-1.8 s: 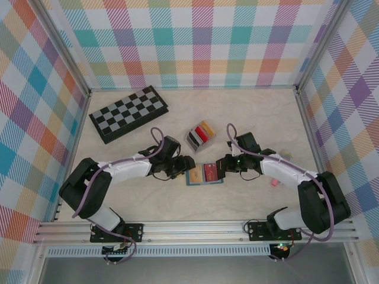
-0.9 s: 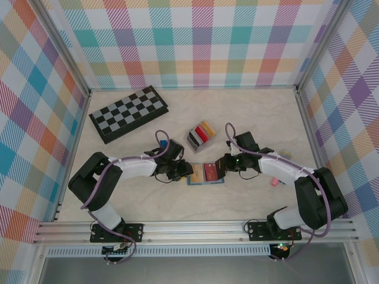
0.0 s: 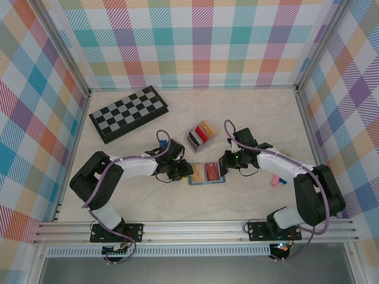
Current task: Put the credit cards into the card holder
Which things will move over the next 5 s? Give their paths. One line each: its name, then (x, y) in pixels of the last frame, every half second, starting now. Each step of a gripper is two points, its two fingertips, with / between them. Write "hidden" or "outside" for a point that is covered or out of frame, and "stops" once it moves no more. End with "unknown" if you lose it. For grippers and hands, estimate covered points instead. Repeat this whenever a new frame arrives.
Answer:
black credit card: (223, 166) (221, 166) (220, 163) (216, 163) (213, 164) (212, 165) (221, 165) (225, 167) stops
robot's left gripper: (189, 176)/(192, 174) (189, 175)/(192, 174) (189, 175)/(192, 173) (184, 172)/(193, 168) (192, 164)/(205, 159) (190, 166)/(202, 162) (186, 166)/(198, 163) (185, 170)/(195, 167) stops
robot's right gripper: (223, 163)/(224, 163) (221, 163)/(222, 164) (219, 160)/(220, 161) (214, 161)/(216, 161) (211, 161)/(213, 161) (211, 162)/(212, 162) (224, 161)/(225, 161) (214, 162)/(215, 163) (223, 157)/(231, 159) (222, 160)/(229, 161) (225, 158)/(226, 158)

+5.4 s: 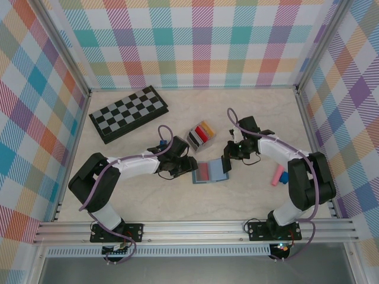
black credit card: (226, 164) (226, 165) (225, 165) (227, 162) (224, 164) (215, 168) (214, 170) (214, 170) (213, 170) (213, 171) (213, 173)
robot's left gripper: (185, 172)/(195, 168) (186, 173)/(196, 170) (189, 173)/(197, 170) (189, 173)/(196, 170) (189, 171)/(196, 169) stops
robot's right gripper: (225, 155)/(226, 156) (225, 159)/(226, 159) (226, 158)/(227, 158) (224, 154)/(225, 155) (225, 156)/(226, 156) (213, 162)/(214, 162) (213, 163)/(214, 163) (214, 163)/(214, 164) (211, 162)/(212, 163) (211, 164)/(212, 164) (211, 168)/(215, 169)

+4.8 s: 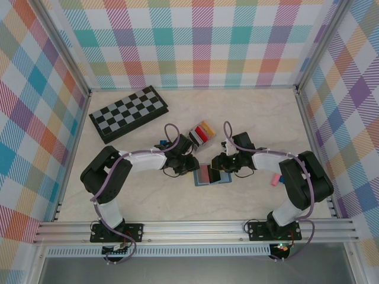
black credit card: (214, 173) (213, 173) (212, 172) (211, 172) (210, 172) (209, 172) (208, 172) (205, 173) stops
robot's left gripper: (192, 170)/(197, 168) (192, 170)/(197, 168) (192, 170)/(197, 168) (192, 171)/(197, 169) (192, 171)/(197, 169) (192, 171)/(197, 169) (192, 171)/(197, 169) (192, 171)/(197, 169) (192, 171)/(197, 169) (186, 166)/(192, 163) (180, 153)/(187, 148)
robot's right gripper: (211, 167)/(214, 168) (213, 170)/(216, 171) (215, 172)/(215, 172) (212, 168)/(212, 168) (210, 167)/(210, 167) (207, 167)/(208, 168) (209, 168)/(214, 170) (210, 170)/(211, 171) (205, 171)/(207, 172) (206, 155)/(216, 157) (207, 132)/(217, 130)

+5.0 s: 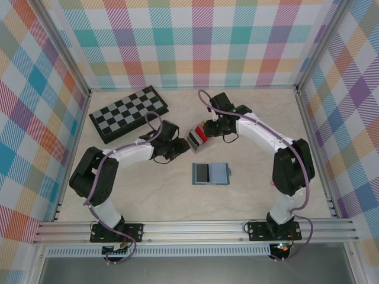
robot's left gripper: (179, 153)/(187, 148) (185, 145)/(192, 140) (187, 147)/(193, 141) (188, 144)/(196, 137) (190, 144)/(194, 140) stops
robot's right gripper: (207, 132)/(217, 131) (207, 129)/(217, 126) (207, 130)/(217, 127) (210, 128)/(220, 125) (209, 128)/(220, 125) (208, 131)/(218, 127) (209, 130)/(218, 126) (210, 129)/(217, 126) (211, 128)/(217, 125) (211, 127)/(215, 125) (213, 121)/(214, 121)

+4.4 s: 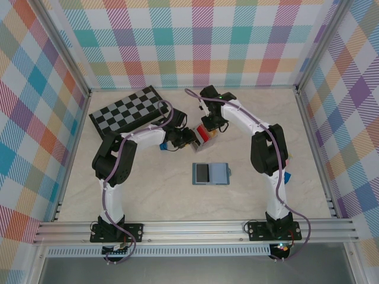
orange credit card: (209, 130) (211, 132) (212, 134) (214, 137) (211, 138) (207, 148) (201, 165) (204, 170) (207, 171) (208, 172) (211, 172)
robot's left gripper: (189, 143)/(194, 140) (189, 143)/(194, 140) (187, 145)/(194, 140) (194, 144)/(202, 136) (206, 140)/(209, 136) (202, 145)/(202, 145) (198, 163)/(198, 163) (202, 170)/(202, 170) (205, 170)/(205, 170) (203, 172)/(203, 172) (208, 172)/(208, 171)
robot's right gripper: (211, 127)/(215, 126) (214, 122)/(216, 121) (214, 123)/(215, 123) (218, 137)/(218, 137) (214, 137)/(214, 138) (213, 146)/(216, 149) (215, 165)/(221, 166) (223, 170)/(229, 171) stops

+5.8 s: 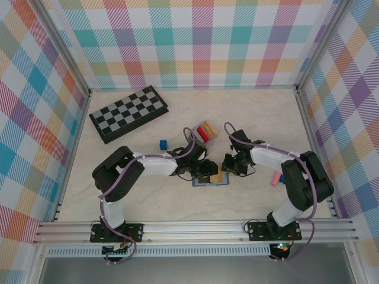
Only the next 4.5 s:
robot's left gripper: (211, 174)/(217, 173) (212, 175)/(221, 174) (204, 175)/(215, 174) (178, 156)/(191, 150) (166, 158)/(178, 150) stops
robot's right gripper: (223, 171)/(227, 172) (224, 171)/(227, 172) (224, 171)/(227, 172) (212, 143)/(222, 144) (196, 141)/(205, 138) (192, 139)/(200, 135) (195, 138)/(201, 134) (197, 136)/(200, 133) stops

